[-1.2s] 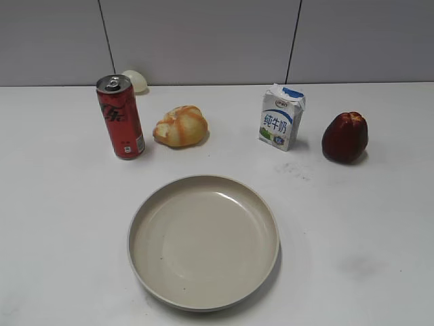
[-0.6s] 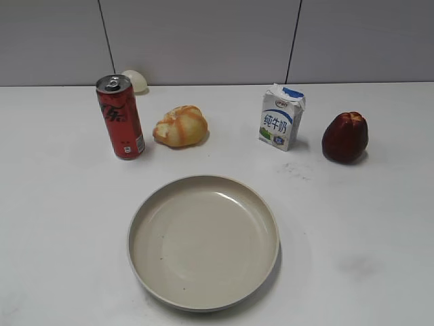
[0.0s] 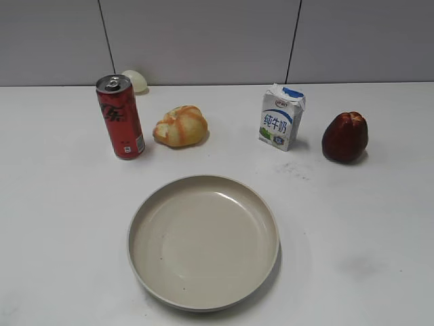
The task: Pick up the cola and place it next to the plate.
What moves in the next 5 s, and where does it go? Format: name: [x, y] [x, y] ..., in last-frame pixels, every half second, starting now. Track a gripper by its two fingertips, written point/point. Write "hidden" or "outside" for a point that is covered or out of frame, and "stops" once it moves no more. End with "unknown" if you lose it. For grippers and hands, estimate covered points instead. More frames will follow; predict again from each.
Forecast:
red cola can: [120, 117] [120, 117] [120, 117] [120, 117] [120, 117] [120, 117] [120, 117] [109, 136] [96, 157] [84, 178] [92, 201]
black robot gripper: outside outside outside [63, 80]/[39, 69] [116, 79]/[90, 67] [134, 87]/[103, 76] [132, 103]/[102, 94] [120, 122]/[89, 113] [108, 142]/[75, 132] [95, 161]/[61, 151] [104, 192]/[68, 181]

